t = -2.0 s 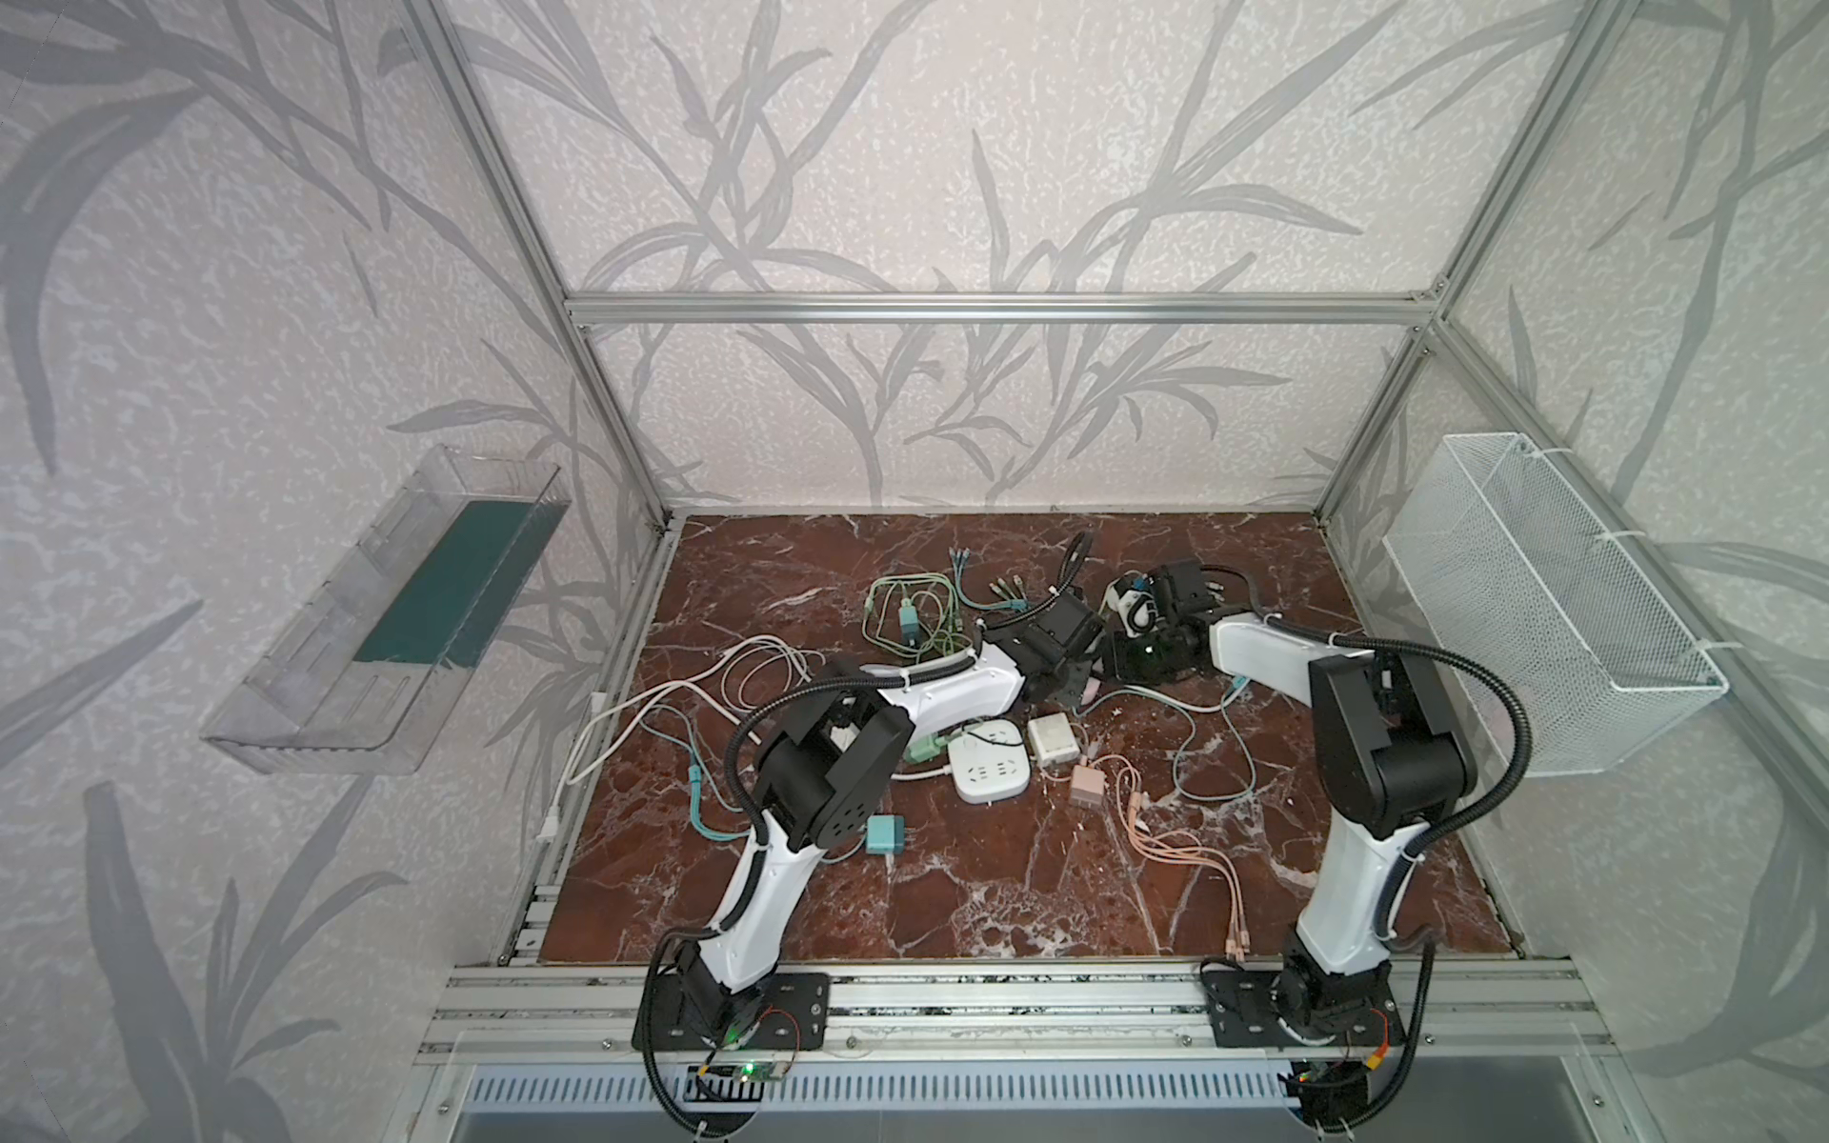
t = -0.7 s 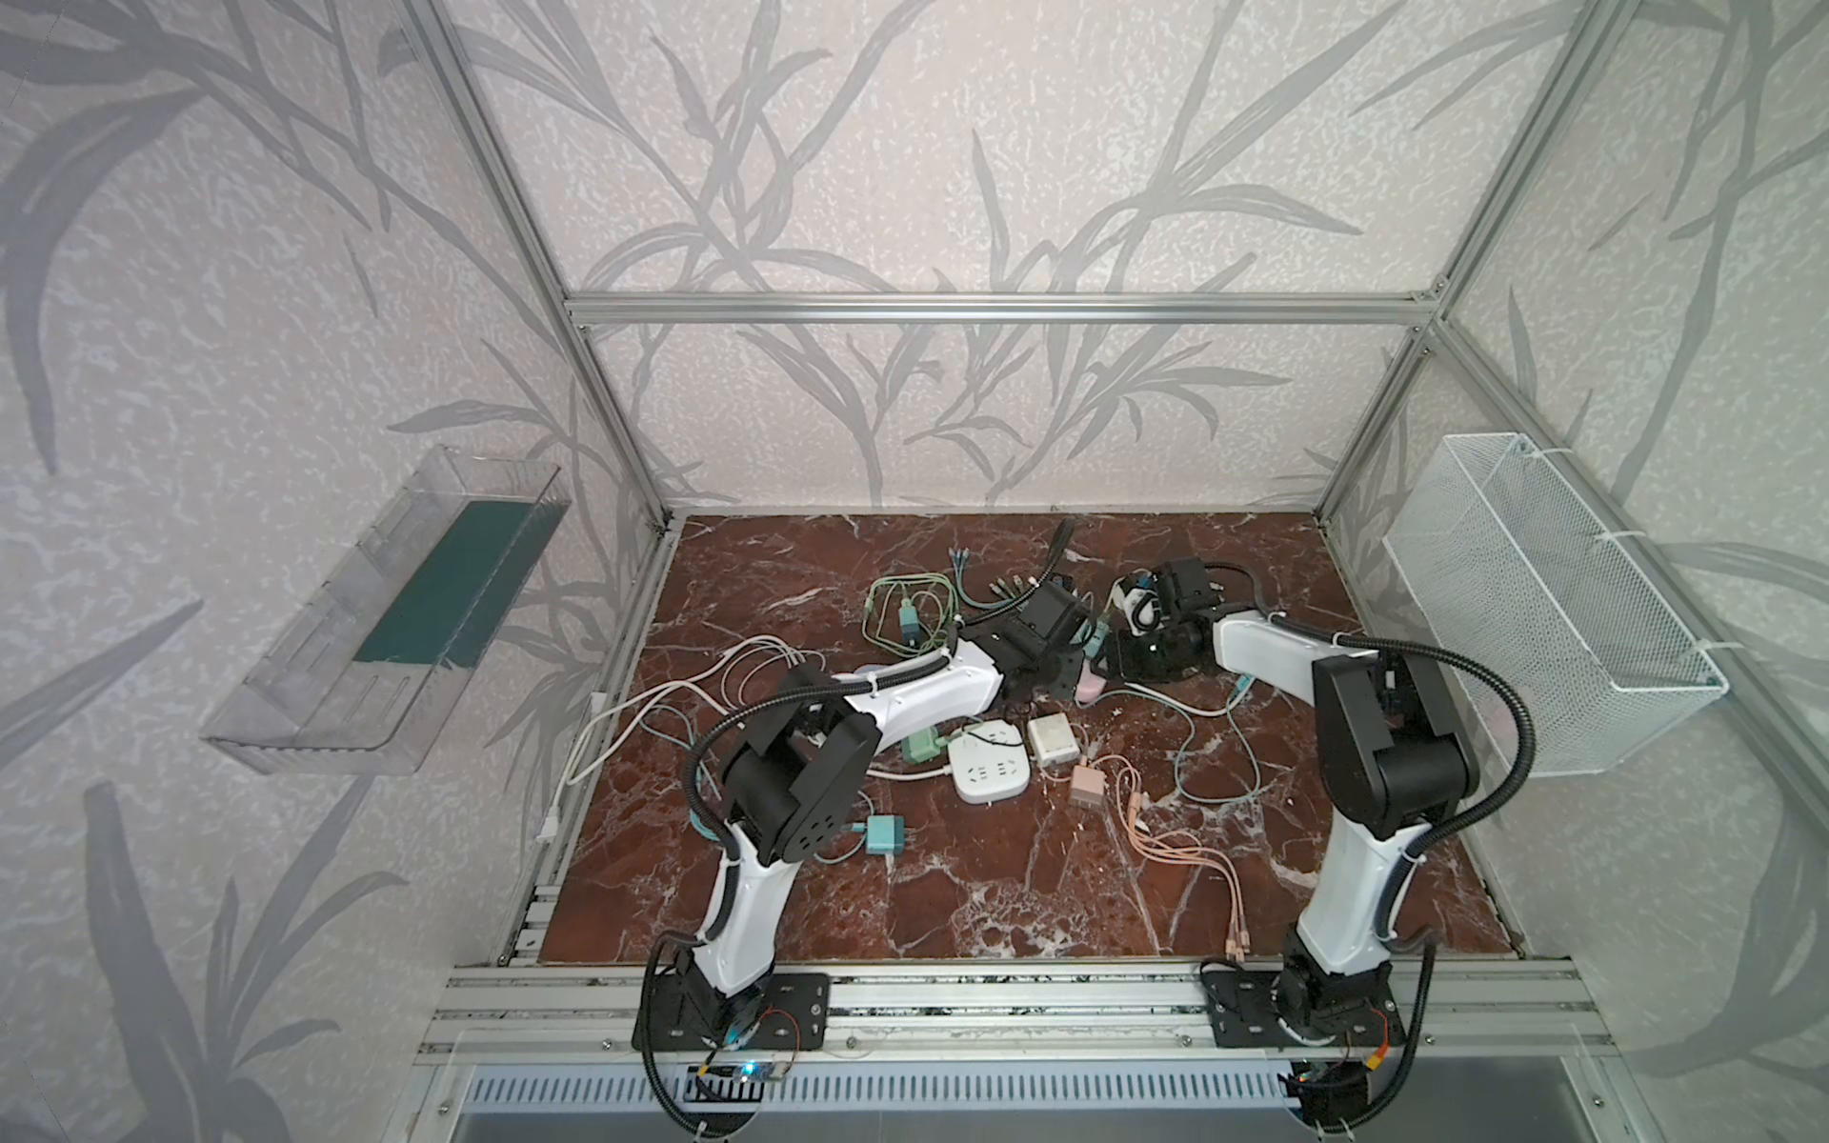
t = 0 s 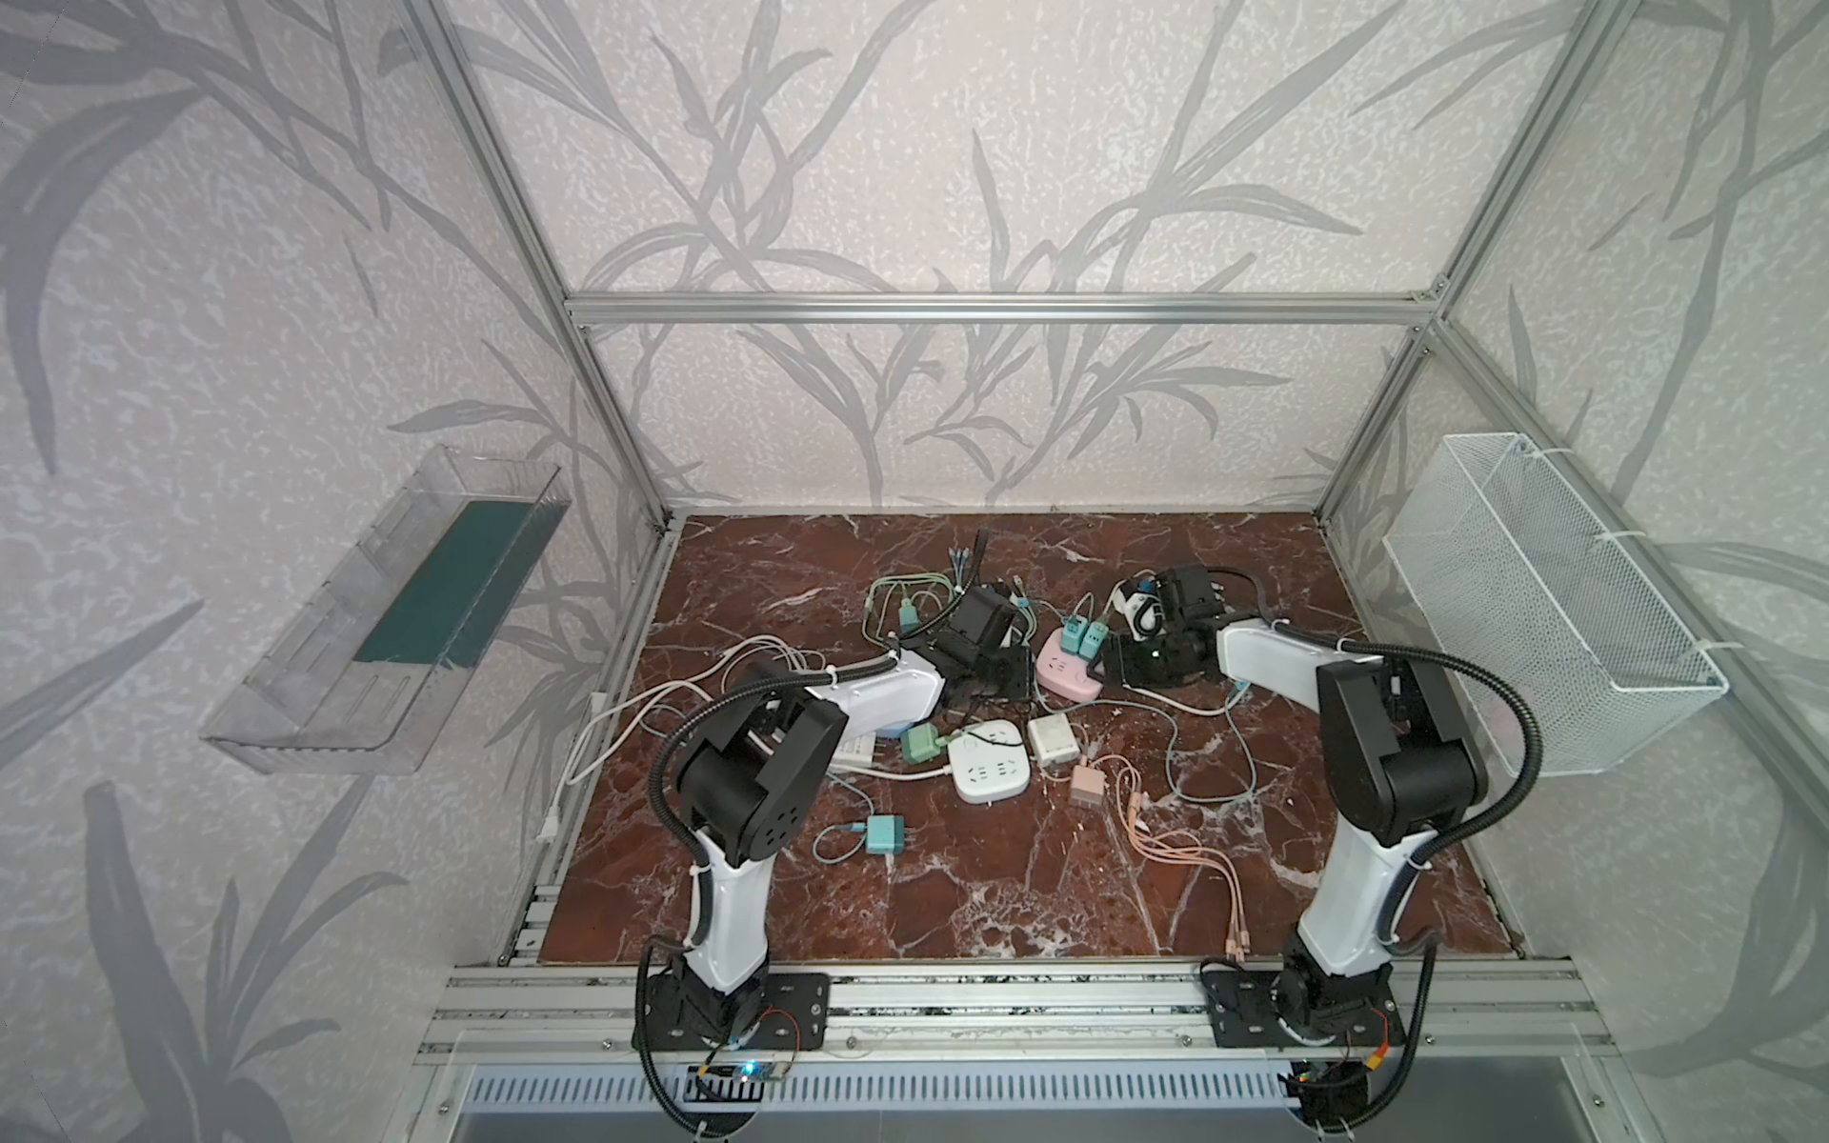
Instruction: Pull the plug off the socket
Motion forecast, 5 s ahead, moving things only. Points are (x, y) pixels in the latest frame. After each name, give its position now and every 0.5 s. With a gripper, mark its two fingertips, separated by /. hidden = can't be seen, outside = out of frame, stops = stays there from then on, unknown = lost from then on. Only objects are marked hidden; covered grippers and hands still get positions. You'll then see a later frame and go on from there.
robot's left gripper: (1021, 673)/(1035, 673) (1033, 674)/(1047, 673) (1024, 691)/(1038, 690) (1014, 700)/(1035, 698) (994, 694)/(1027, 693) (977, 675)/(1011, 676) (1011, 630)/(1045, 632) (1032, 650)/(1064, 655) (1040, 645)/(1072, 651) (1039, 660)/(1068, 666) (1035, 667)/(1064, 674)
robot's right gripper: (1087, 673)/(1118, 674) (1087, 673)/(1119, 674) (1088, 675)/(1119, 676) (1087, 675)/(1119, 676) (1089, 675)/(1121, 677) (1090, 671)/(1122, 671) (1093, 654)/(1129, 643) (1090, 645)/(1120, 618) (1089, 654)/(1112, 623) (1086, 667)/(1106, 638) (1084, 667)/(1104, 639)

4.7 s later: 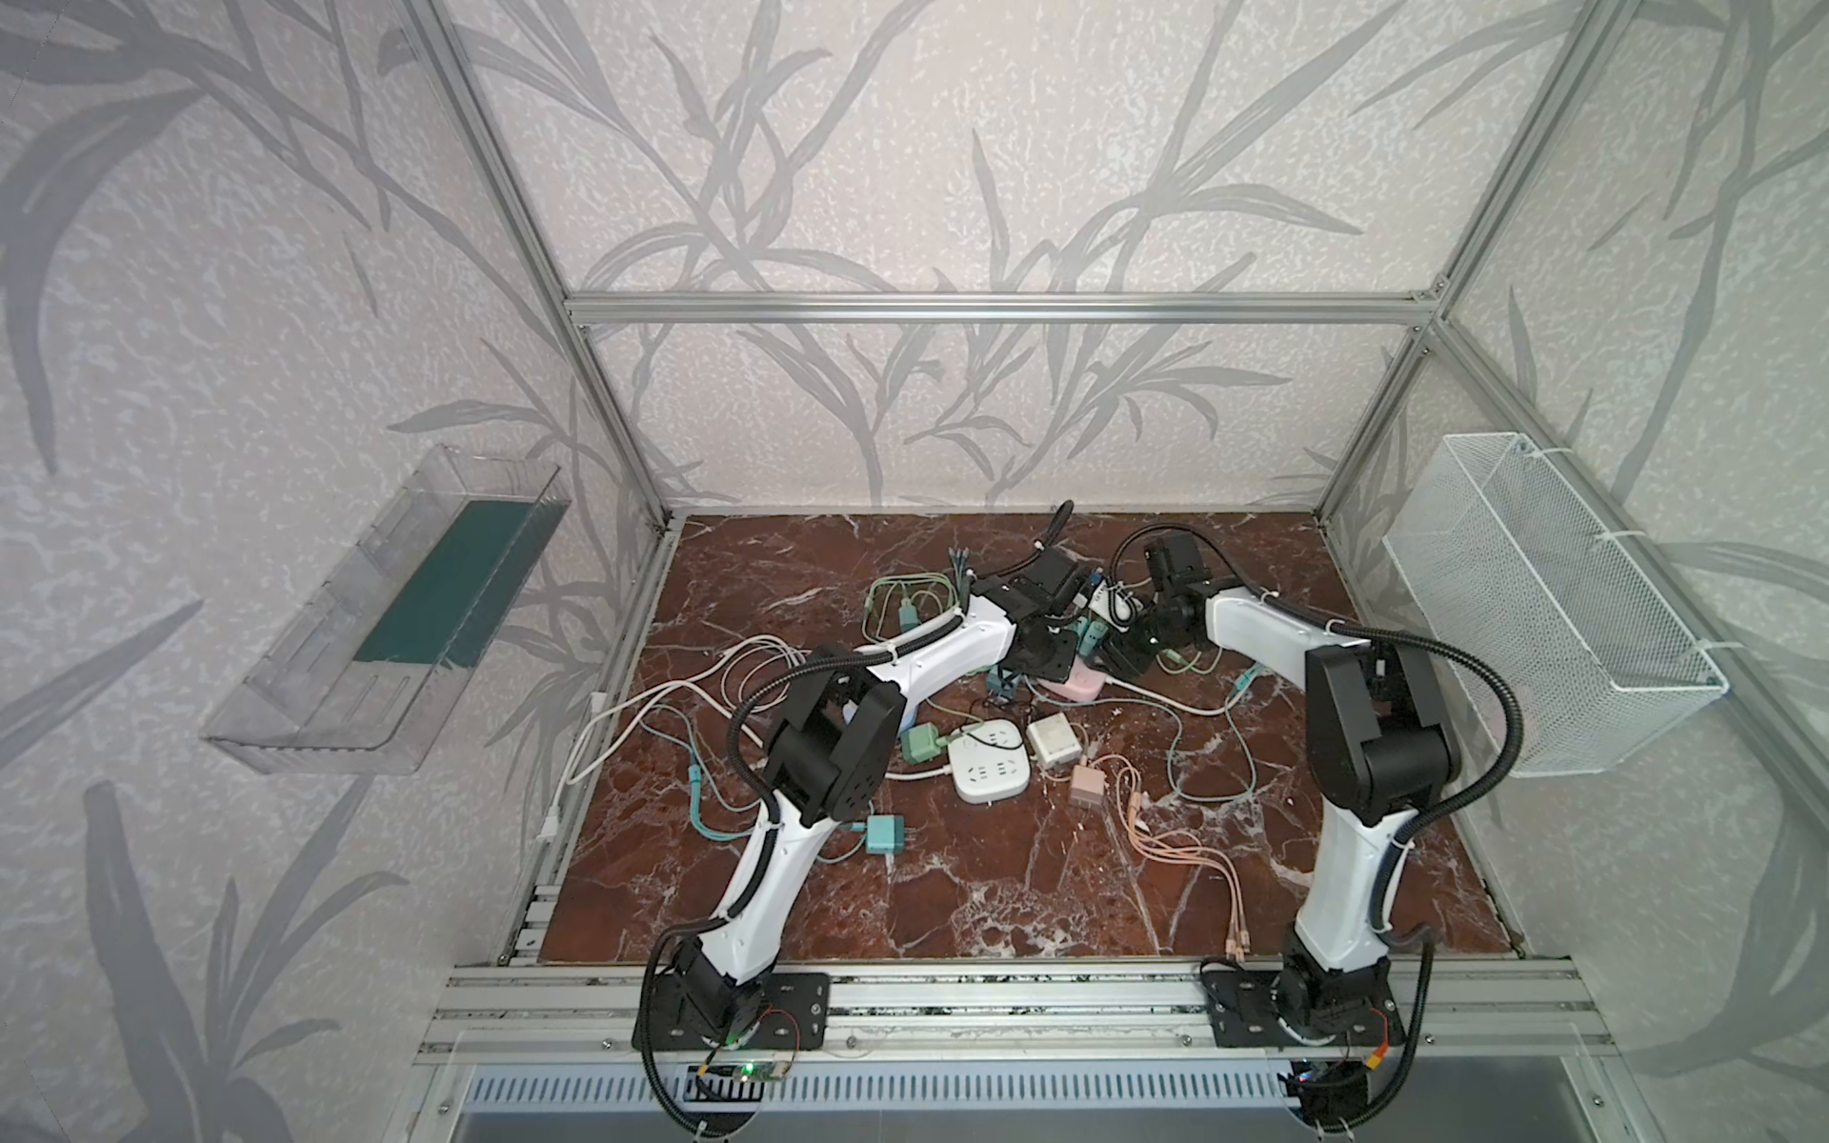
teal plug with green cable: (1092, 640) (1092, 640) (1092, 640) (1092, 640) (1092, 640) (1094, 646) (1094, 646) (1094, 646) (1095, 645) (1113, 639) (1149, 646)
robot's right gripper: (1086, 665)/(1106, 636) (1084, 666)/(1102, 640) (1085, 663)/(1099, 644) (1084, 662)/(1097, 644) (1083, 664)/(1098, 646) (1088, 667)/(1104, 650) (1088, 668)/(1104, 650) (1089, 669)/(1106, 652) (1090, 666)/(1107, 649) (1099, 658)/(1117, 644) (1139, 672)/(1163, 662)

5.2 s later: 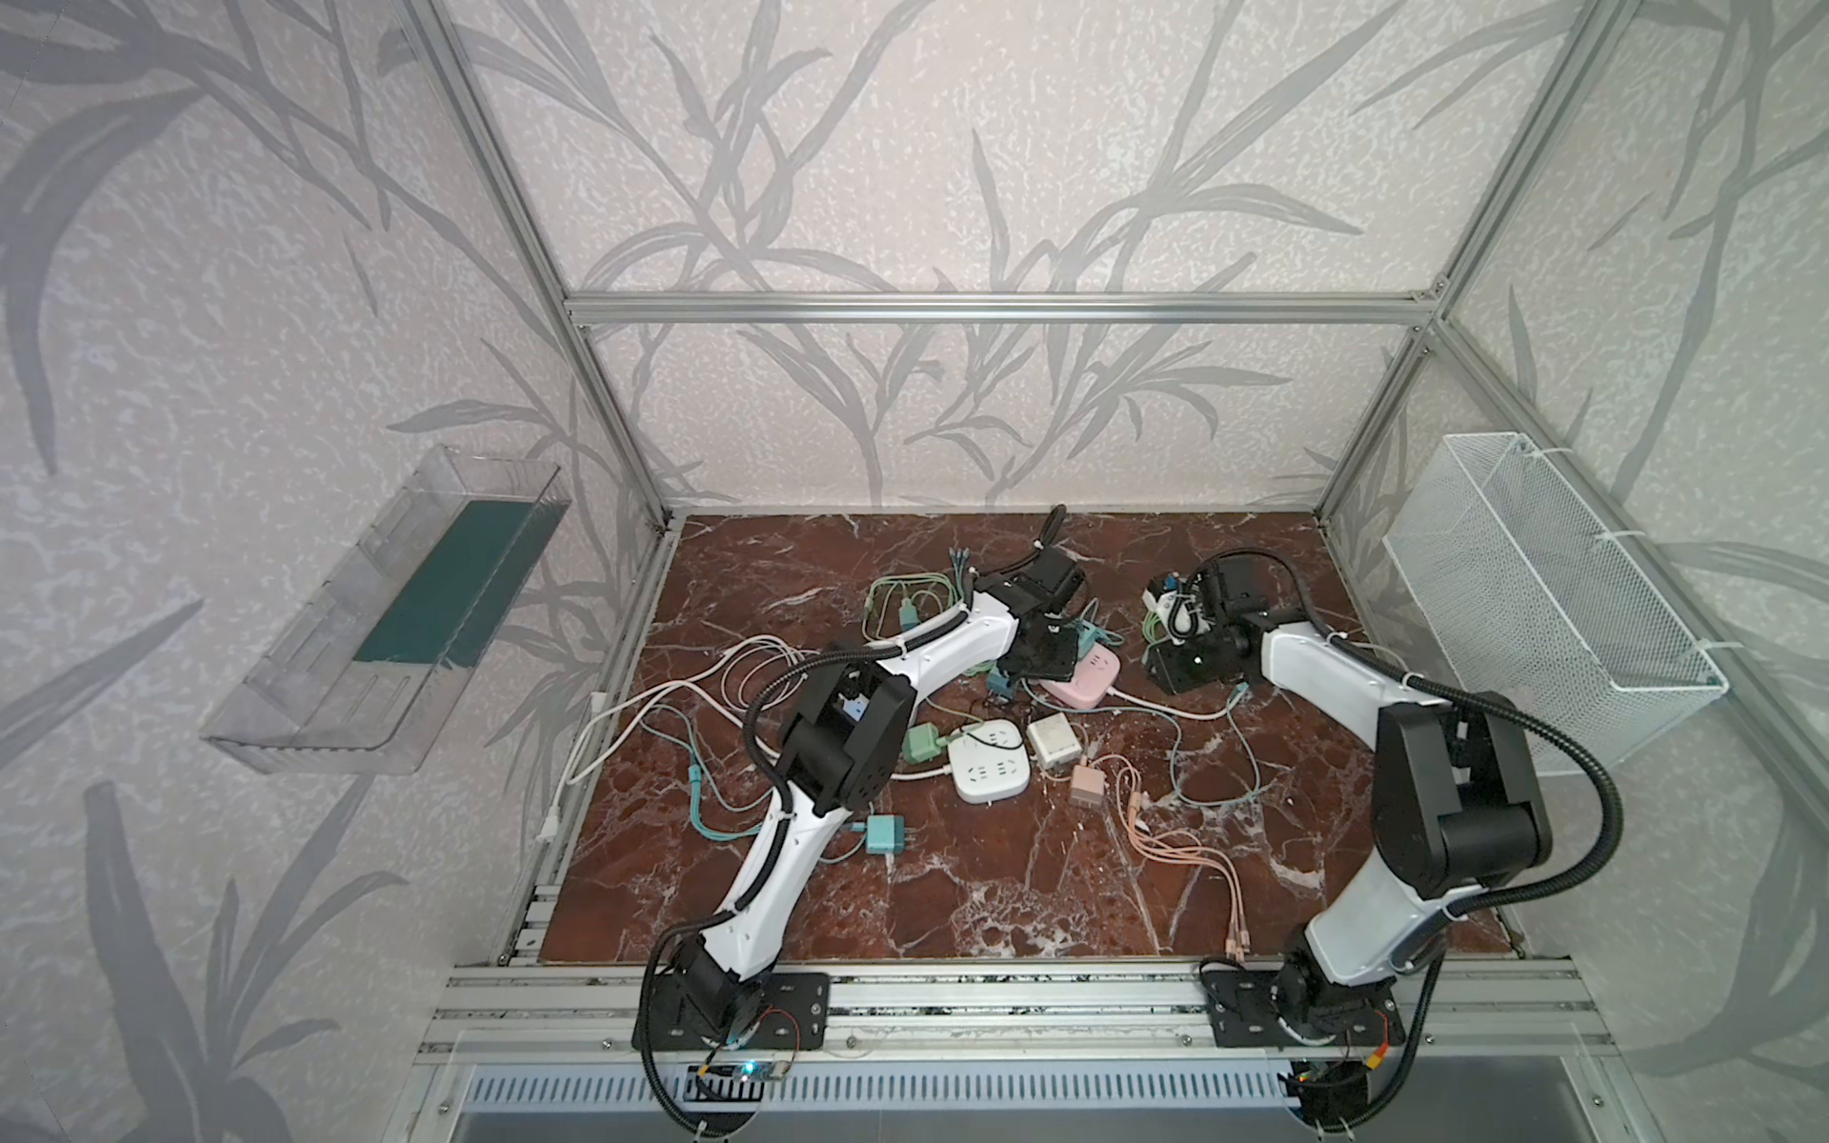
robot's right gripper: (1147, 674)/(1171, 665) (1155, 696)/(1180, 688) (1158, 704)/(1183, 697) (1156, 694)/(1182, 687) (1152, 697)/(1186, 688) (1144, 690)/(1183, 681) (1096, 671)/(1128, 650) (1073, 660)/(1101, 635) (1069, 656)/(1092, 632) stops

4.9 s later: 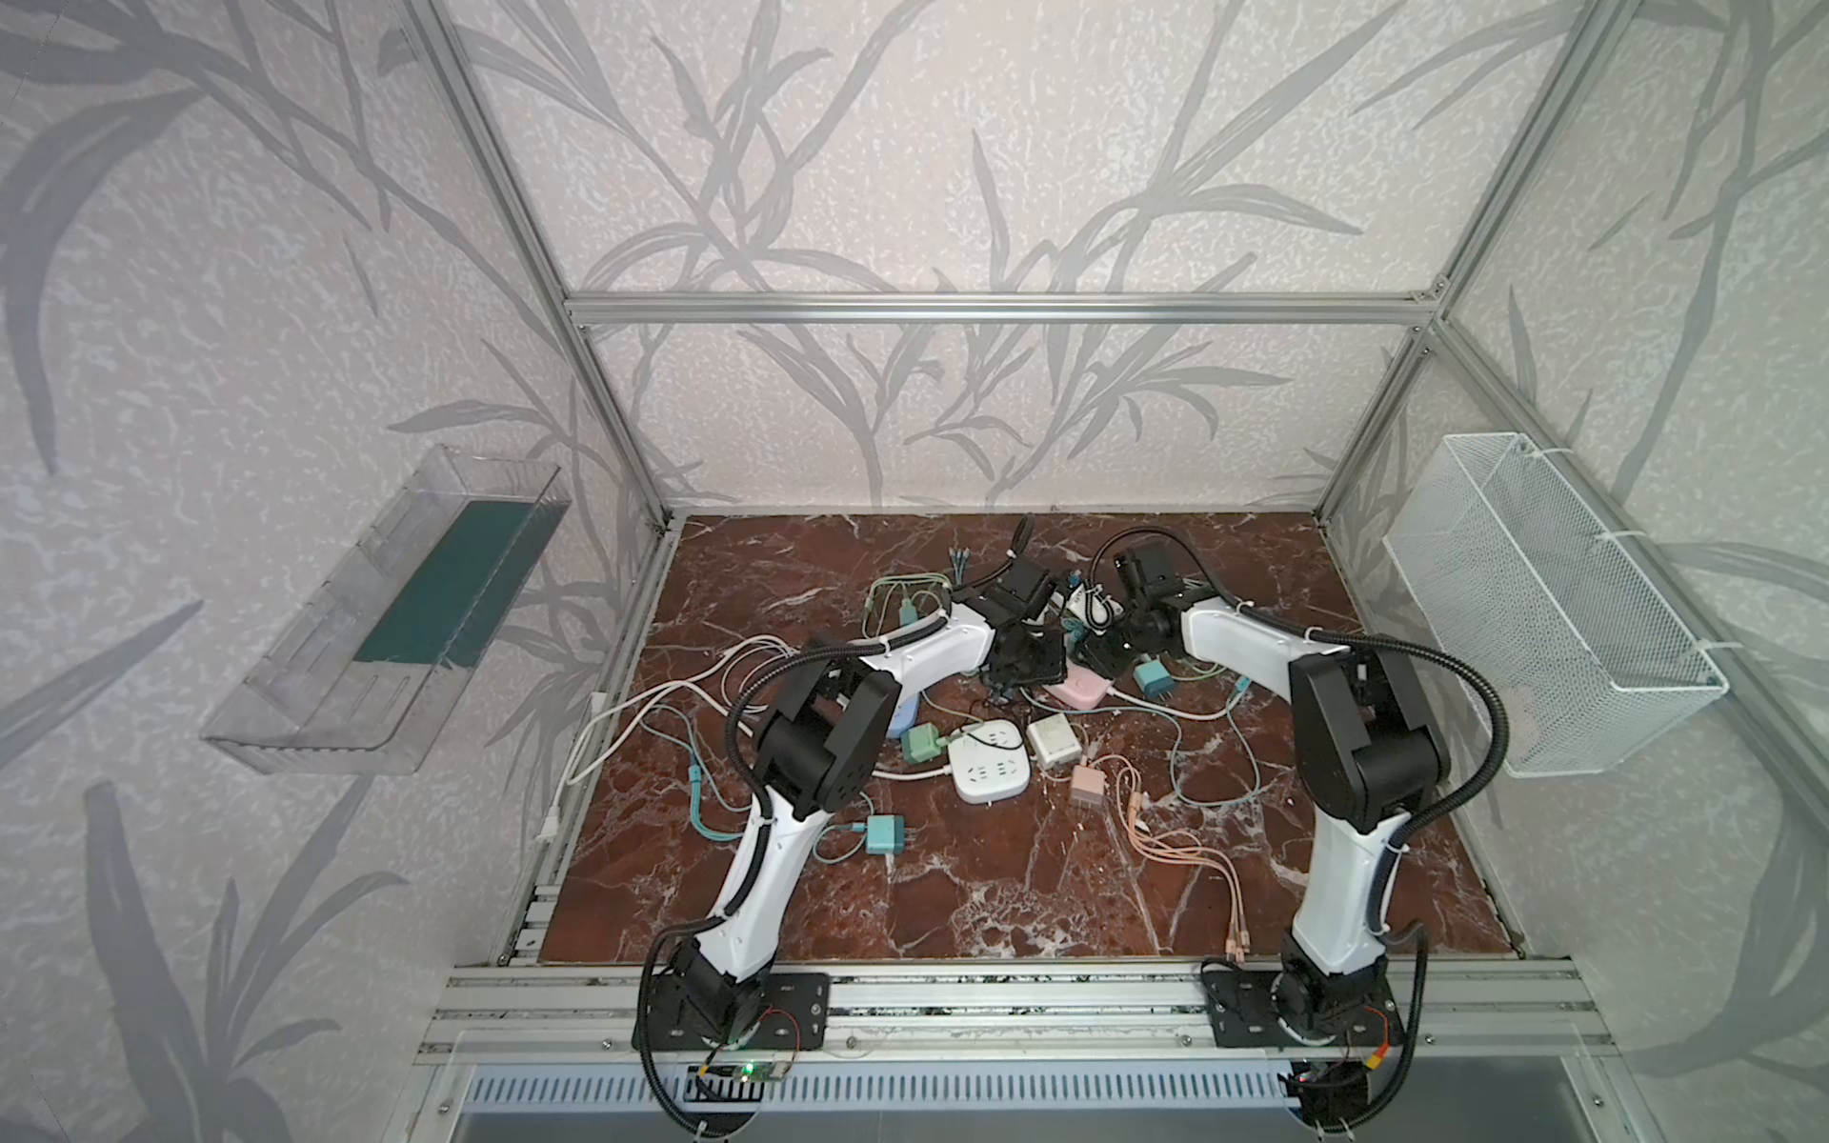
teal plug with teal cable: (1075, 640) (1075, 642) (1077, 645) (1077, 646) (1077, 646) (1079, 638) (1089, 628) (1104, 617) (1109, 626) stops
robot's right gripper: (1072, 659)/(1088, 641) (1072, 662)/(1089, 644) (1075, 665)/(1092, 646) (1074, 665)/(1091, 645) (1074, 664)/(1091, 645) (1070, 655)/(1088, 638) (1075, 653)/(1094, 637) (1098, 631)/(1119, 620) (1103, 651)/(1124, 644) stops

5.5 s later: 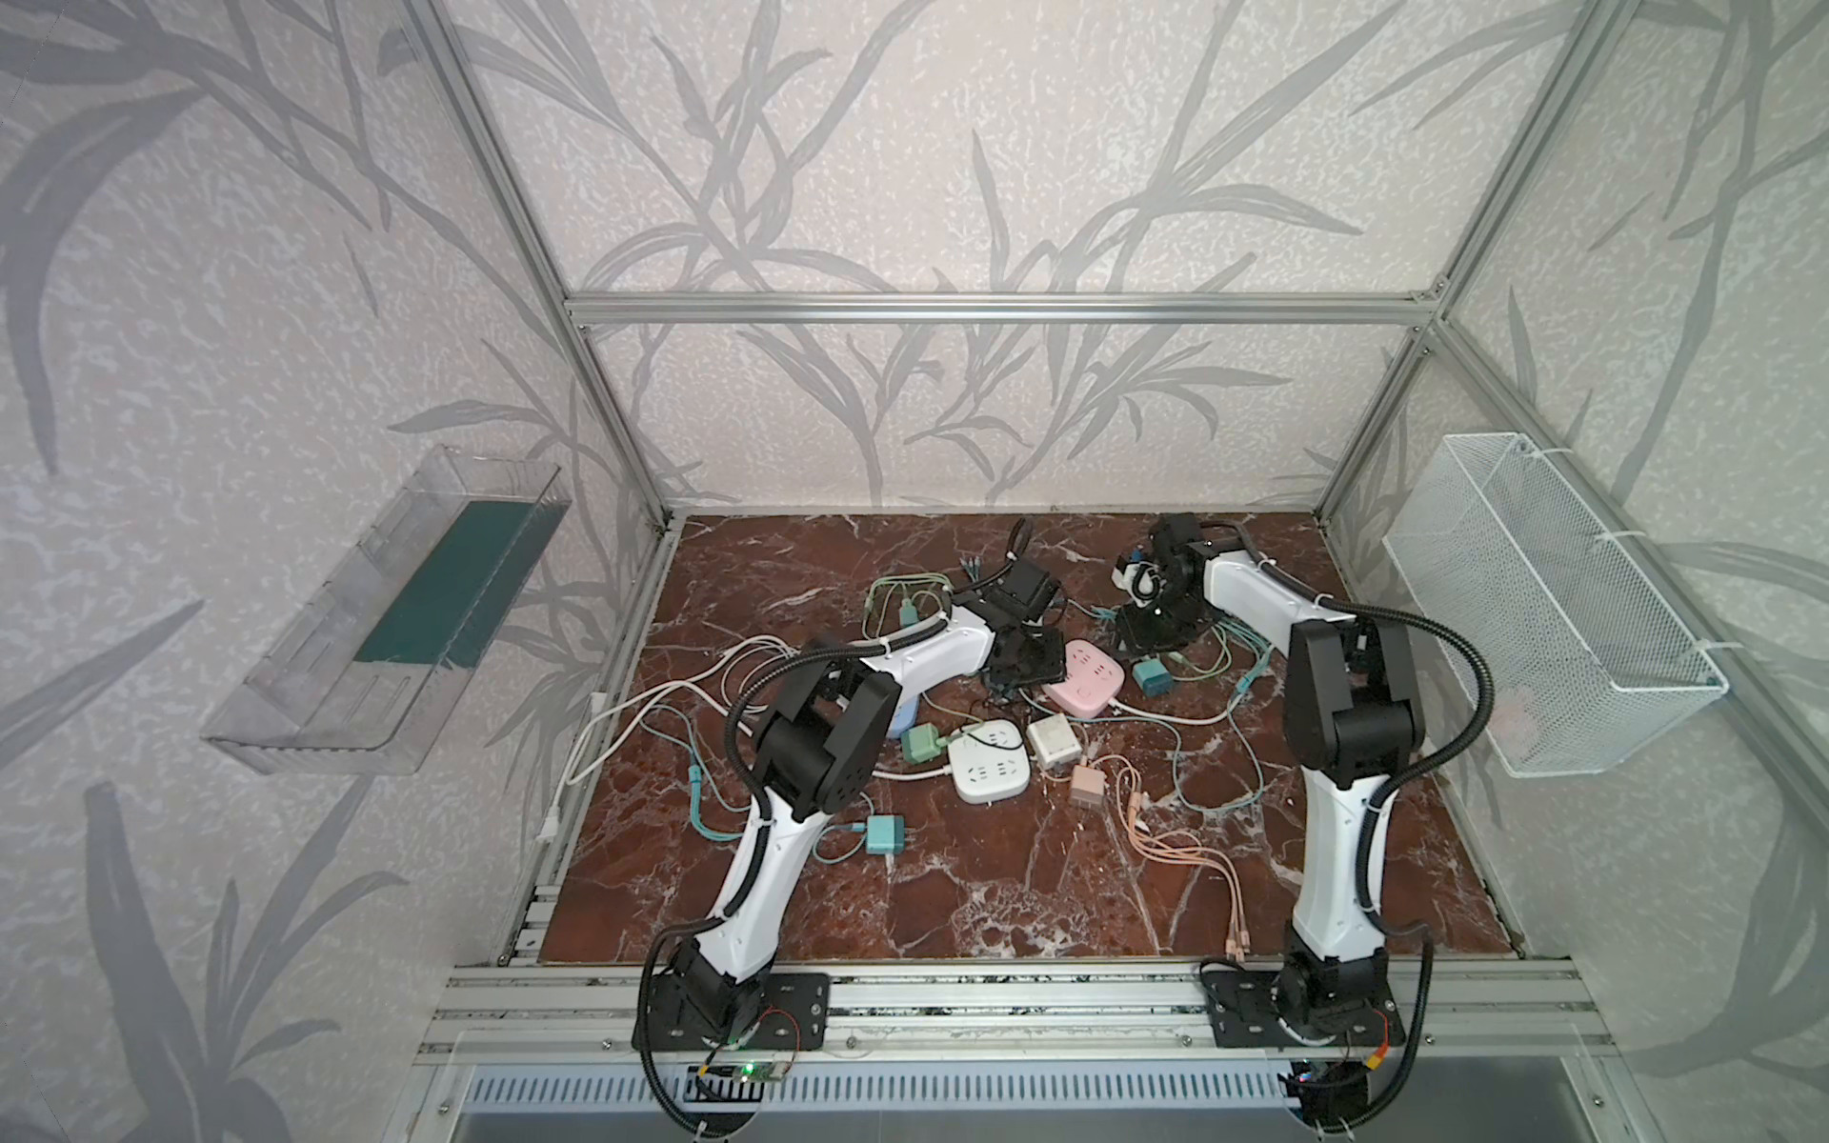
robot's left gripper: (1037, 675)/(1063, 671) (1036, 675)/(1063, 671) (1032, 675)/(1063, 671) (1027, 677)/(1057, 673) (1003, 656)/(1050, 653) (965, 630)/(1032, 630) (888, 623)/(961, 622) (711, 674)/(788, 650) (696, 688)/(768, 669) (711, 674)/(780, 661) (713, 672)/(782, 659)
robot's right gripper: (1116, 653)/(1139, 650) (1116, 653)/(1146, 648) (1109, 649)/(1150, 645) (1109, 631)/(1151, 626) (1138, 644)/(1187, 634) (1174, 663)/(1243, 651) stops

